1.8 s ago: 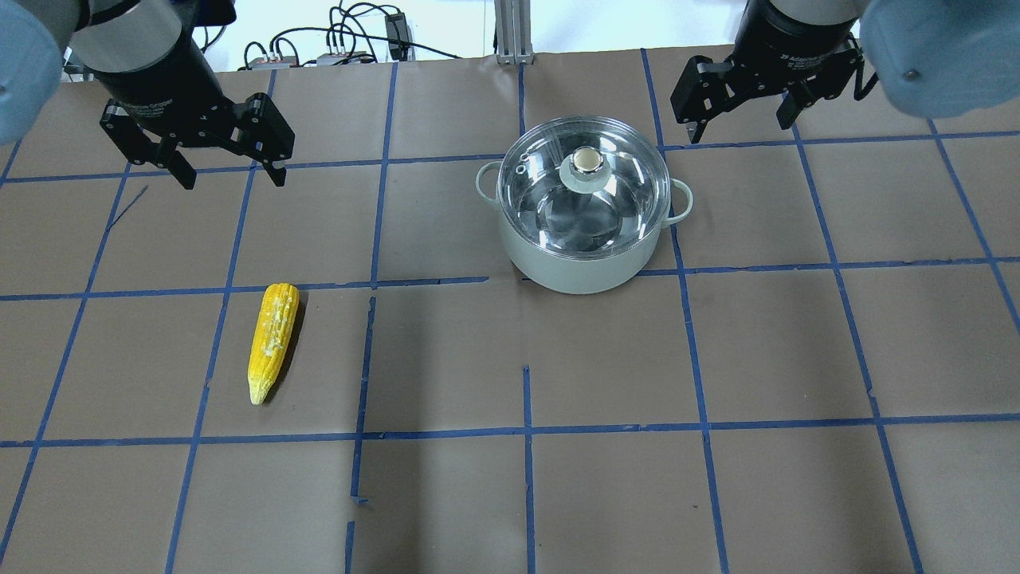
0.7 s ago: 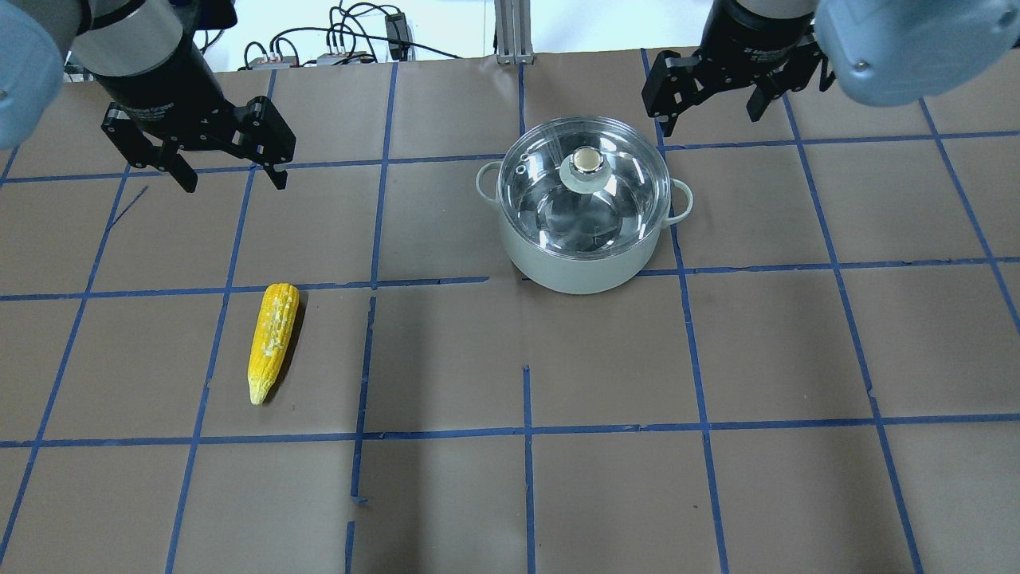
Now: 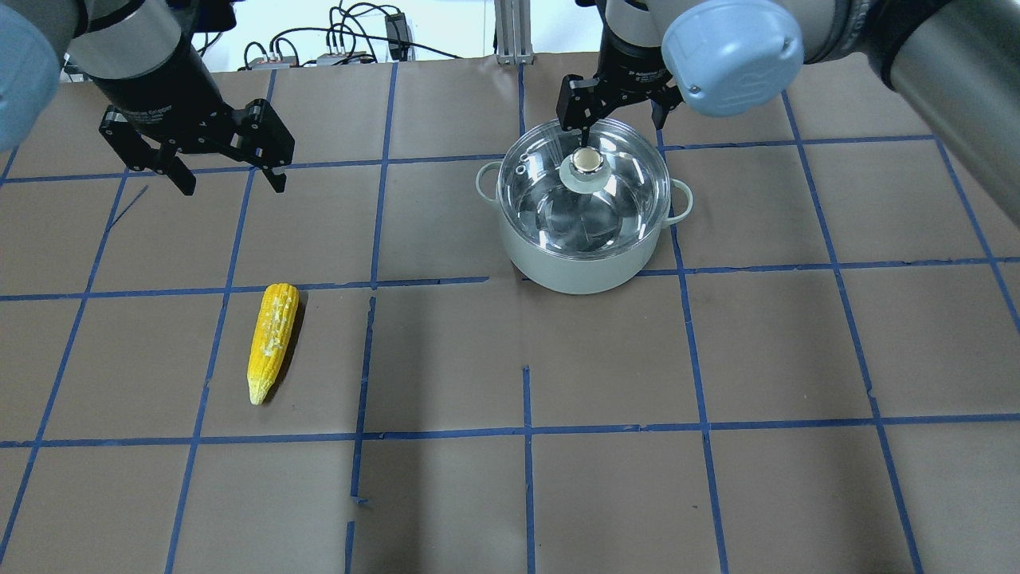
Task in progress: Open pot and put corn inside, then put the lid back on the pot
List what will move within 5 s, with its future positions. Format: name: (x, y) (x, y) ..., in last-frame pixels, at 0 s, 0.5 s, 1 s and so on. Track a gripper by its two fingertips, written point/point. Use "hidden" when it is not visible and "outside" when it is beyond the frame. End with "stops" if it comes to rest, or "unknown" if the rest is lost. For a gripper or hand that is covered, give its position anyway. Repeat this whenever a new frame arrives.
glass pot lid with knob: (583, 187) (583, 187) (583, 187) (583, 187) (583, 187) (586, 187) (586, 185) (608, 158) (686, 170) (752, 197) (771, 228)
robot's left gripper: (196, 188)/(279, 185) (197, 192)/(280, 189) (198, 191)/(280, 187) (198, 192)/(281, 189) (199, 192)/(281, 189) (199, 192)/(281, 189) (197, 191)/(280, 188) (195, 181)/(277, 178) (176, 206)/(247, 206) (204, 250)/(263, 253) (239, 301)/(292, 305)
robot's right gripper: (585, 142)/(654, 127) (561, 153)/(626, 138) (557, 158)/(619, 144) (554, 158)/(615, 144) (555, 162)/(613, 149) (565, 165)/(604, 156) (570, 165)/(601, 157) (585, 128)/(621, 120) (674, 125)/(714, 116) (736, 170)/(778, 162) (752, 196)/(792, 188)

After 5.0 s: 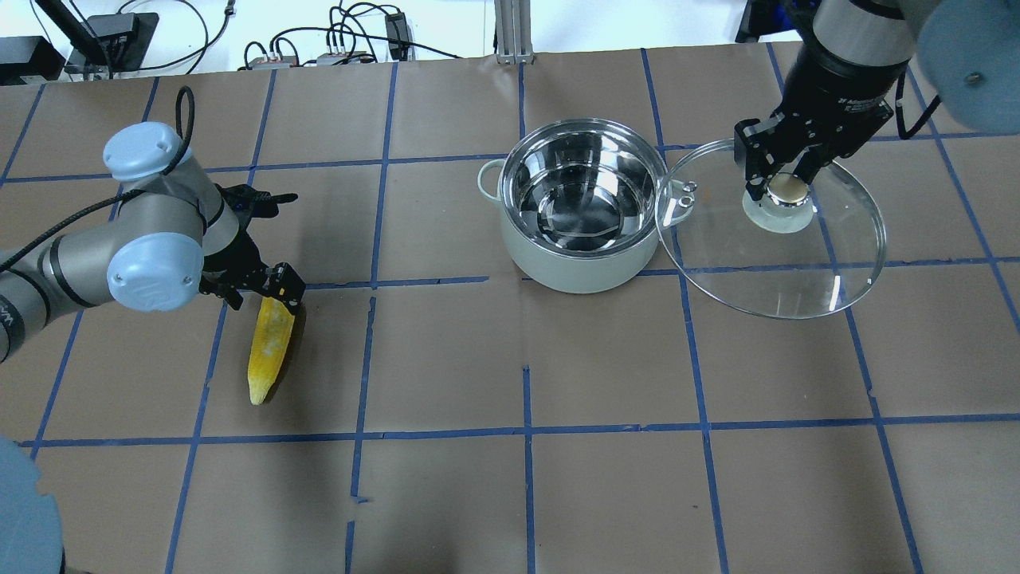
glass pot lid with knob: (771, 228) (782, 239) (792, 249) (795, 249) (801, 249) (807, 249) (811, 250) (807, 244) (748, 222) (664, 200) (612, 188)
yellow corn cob: (273, 341) (274, 333) (279, 322) (344, 264) (463, 205) (560, 180) (582, 190) (576, 200) (563, 201) stops
robot's left gripper: (239, 301)/(291, 305) (255, 319)/(293, 322) (275, 294)/(291, 295) (332, 233)/(349, 234) (458, 165)/(476, 163) (553, 146)/(570, 143) (562, 169)/(591, 166) (532, 159)/(593, 153) (434, 124)/(501, 123) (293, 141)/(366, 141) (226, 164)/(305, 164)
robot's right gripper: (752, 196)/(792, 187) (759, 216)/(799, 207) (772, 217)/(812, 207) (773, 217)/(813, 207) (781, 217)/(821, 207) (783, 218)/(824, 207) (789, 220)/(830, 208) (788, 218)/(829, 207) (732, 196)/(771, 186) (637, 170)/(673, 160) (594, 161)/(626, 152)

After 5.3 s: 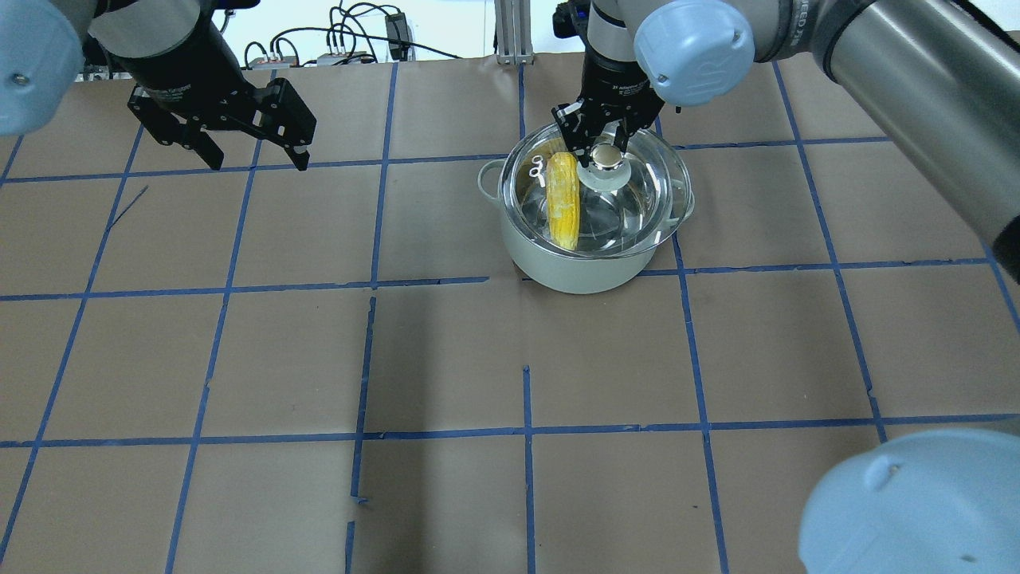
glass pot lid with knob: (599, 187) (593, 190) (591, 188) (584, 191) (579, 193) (577, 193) (581, 191) stops
robot's right gripper: (584, 164)/(615, 155) (578, 167)/(608, 158) (576, 166)/(607, 157) (572, 168)/(602, 159) (560, 172)/(591, 163) (561, 173)/(591, 164) (565, 171)/(595, 161) stops

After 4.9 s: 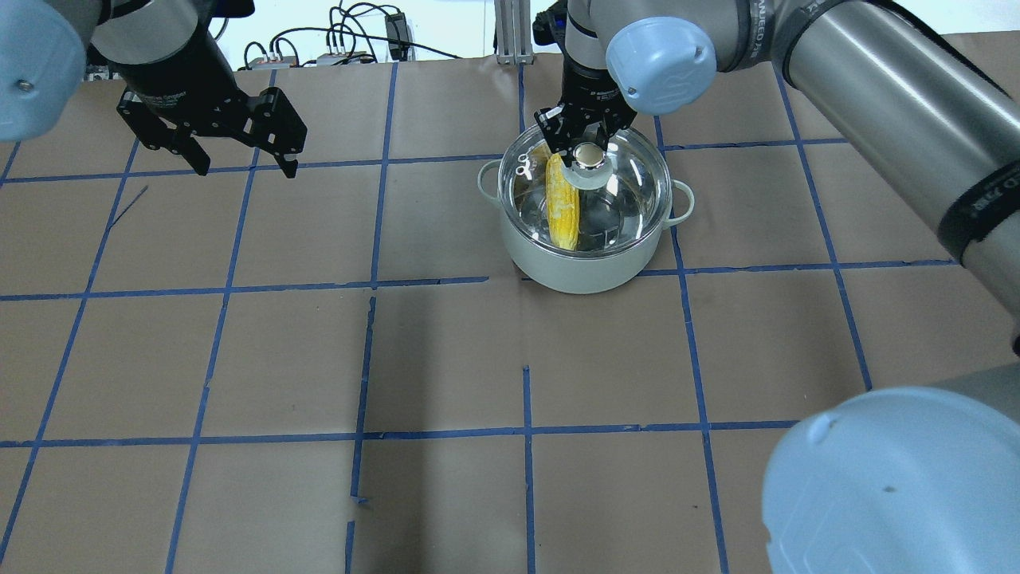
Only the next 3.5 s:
robot's right gripper: (567, 164)/(597, 154) (565, 158)/(598, 147) (554, 144)/(613, 125) (631, 111)/(702, 94) (697, 157)/(777, 143) (740, 155)/(822, 138) (723, 161)/(802, 147) (720, 166)/(798, 152)

